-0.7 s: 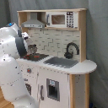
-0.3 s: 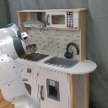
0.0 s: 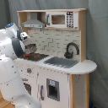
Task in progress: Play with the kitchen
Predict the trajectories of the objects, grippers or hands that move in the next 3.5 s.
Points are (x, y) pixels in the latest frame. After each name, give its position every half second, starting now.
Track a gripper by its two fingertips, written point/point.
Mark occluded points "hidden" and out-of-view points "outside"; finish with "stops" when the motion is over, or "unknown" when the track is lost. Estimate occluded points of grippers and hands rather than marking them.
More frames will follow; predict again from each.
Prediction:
small silver metal pot: (31, 49) (30, 48) (30, 48) (30, 48) (29, 47) (27, 47) (28, 50) (28, 51)
gripper: (24, 50)/(24, 50) (24, 50)/(24, 50) (24, 49)/(24, 49) (23, 49)/(23, 49) (22, 48)/(22, 48) (19, 48)/(19, 48) (18, 49)/(18, 49) (21, 52)/(21, 52)

